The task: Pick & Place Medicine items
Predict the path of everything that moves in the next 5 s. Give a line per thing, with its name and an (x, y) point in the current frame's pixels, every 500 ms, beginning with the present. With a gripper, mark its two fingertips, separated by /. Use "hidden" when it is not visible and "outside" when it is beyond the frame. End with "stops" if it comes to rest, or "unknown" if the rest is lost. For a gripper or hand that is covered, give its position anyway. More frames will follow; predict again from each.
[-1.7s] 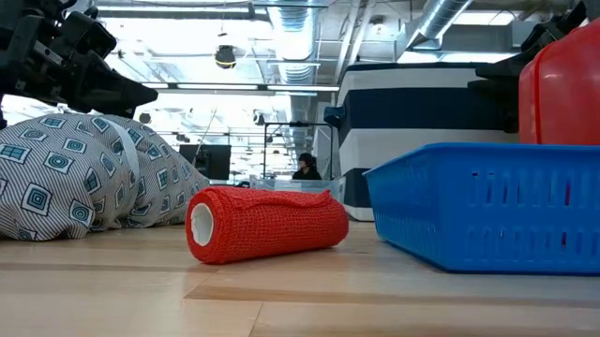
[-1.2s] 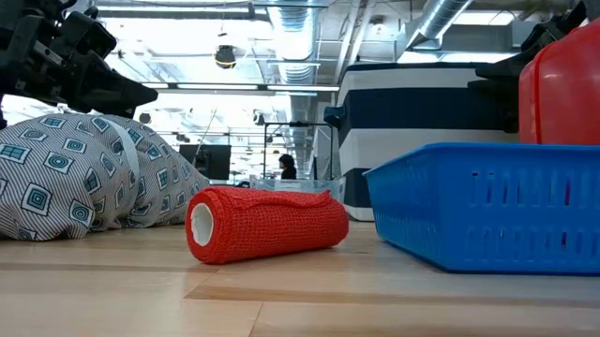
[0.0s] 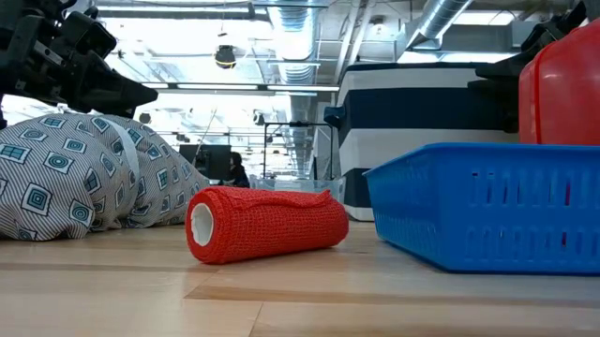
robot's left gripper: (157, 98)/(156, 97) (157, 98)/(156, 97) (157, 98)/(156, 97) (157, 98)/(156, 97) (156, 98)/(156, 97) (157, 96)/(157, 96) (160, 29)/(160, 29) outside outside outside (137, 39)/(123, 40)
robot's right gripper: (469, 90)/(462, 101) (469, 90)/(462, 101) (469, 90)/(462, 101) (469, 90)/(462, 101) (469, 90)/(462, 101) (469, 90)/(462, 101) (469, 90)/(462, 101) (461, 85)/(457, 93) (539, 16)/(516, 34) outside outside

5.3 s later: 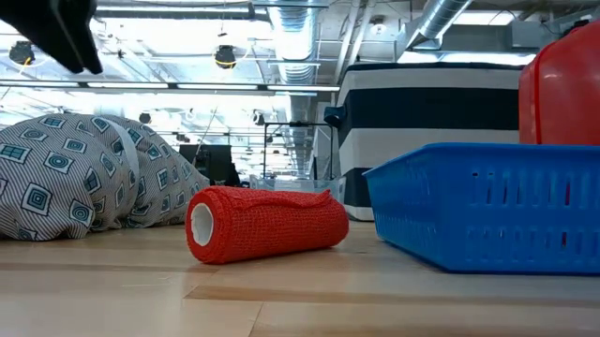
grey patterned cloth bundle: (90, 177) (90, 191) (146, 115) (202, 40) (273, 15) (352, 26) (416, 34) hidden hidden hidden hidden
robot's left gripper: (102, 73)/(85, 74) (99, 183)/(97, 196) (111, 208)/(113, 209) outside outside outside (396, 41)/(399, 39) (389, 27)/(401, 18) (279, 19)/(275, 14) (142, 60)/(145, 58) (198, 133)/(212, 124)

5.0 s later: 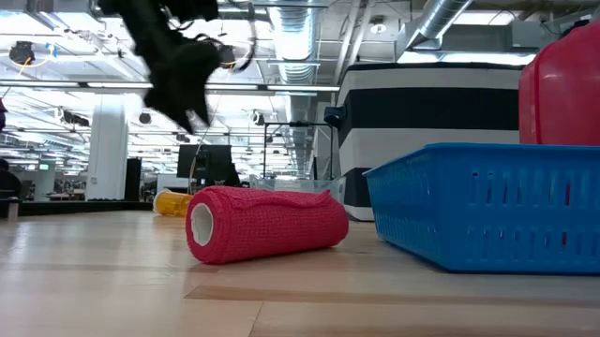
amber pill bottle with white cap: (176, 203) (176, 203) (176, 203) (176, 203) (176, 203) (177, 203) (178, 203) (183, 196) (195, 178) (233, 155) (313, 124)
robot's left gripper: (198, 133)/(212, 124) (191, 148)/(167, 162) (204, 169)/(170, 185) (199, 175)/(169, 187) (202, 181)/(174, 192) (198, 196)/(171, 207) (196, 201)/(176, 209) (192, 203)/(181, 207) (200, 196)/(189, 201) (232, 130)/(221, 130) (310, 55)/(298, 49)

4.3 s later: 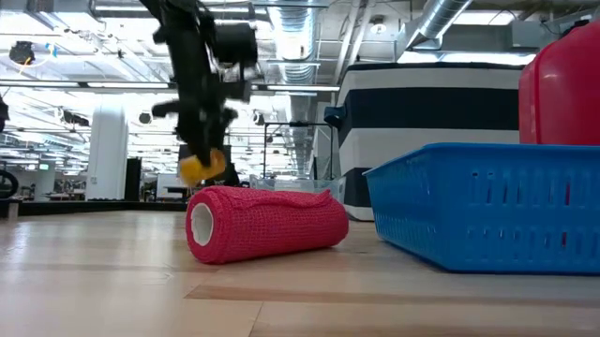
amber pill bottle with white cap: (202, 168) (281, 136) (361, 105) (421, 82) (404, 96) (394, 107) (410, 123) hidden hidden hidden hidden
robot's left gripper: (218, 161)/(209, 163) (268, 75)/(255, 70) (379, 75)/(377, 71) (436, 70)/(444, 57) (396, 111)/(401, 98) (388, 89)/(389, 71) (413, 111)/(419, 96) (410, 138)/(418, 125) (408, 67)/(402, 45) outside outside

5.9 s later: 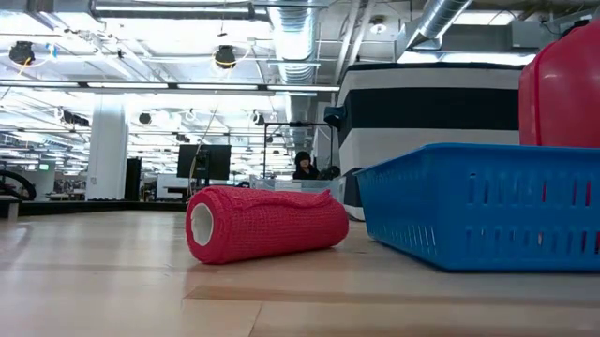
amber pill bottle with white cap: hidden hidden hidden hidden hidden hidden hidden (153, 69) (326, 29) (401, 51) (447, 124)
robot's left gripper: outside outside outside outside outside outside outside (205, 53)/(168, 29) (315, 18)/outside (428, 17)/outside (425, 104)/(424, 100)

